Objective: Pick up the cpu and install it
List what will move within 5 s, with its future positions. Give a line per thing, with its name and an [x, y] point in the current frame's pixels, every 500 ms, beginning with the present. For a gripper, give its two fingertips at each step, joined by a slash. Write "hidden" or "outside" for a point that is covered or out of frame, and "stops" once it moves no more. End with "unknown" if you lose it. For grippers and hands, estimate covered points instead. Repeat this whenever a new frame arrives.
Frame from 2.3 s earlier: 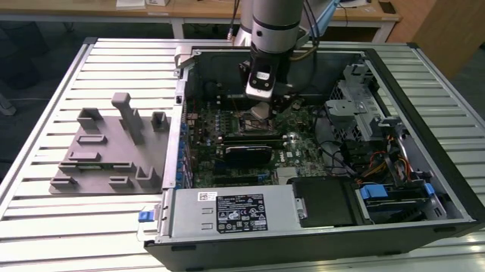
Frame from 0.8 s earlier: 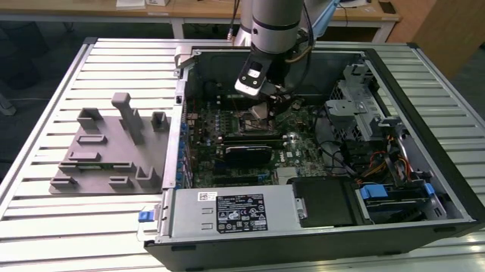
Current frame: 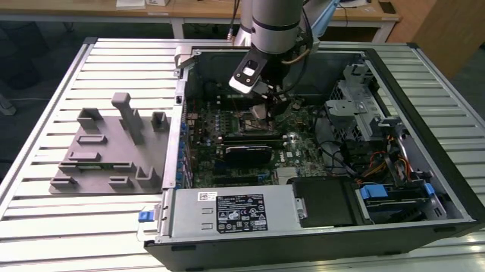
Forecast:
gripper: [266, 123]/[259, 109] [266, 123]/[259, 109] [265, 124]/[260, 110] [264, 124]/[261, 110] [264, 125]/[261, 111] [263, 127]/[260, 113] [263, 128]/[260, 115] [262, 128]/[259, 114] stops

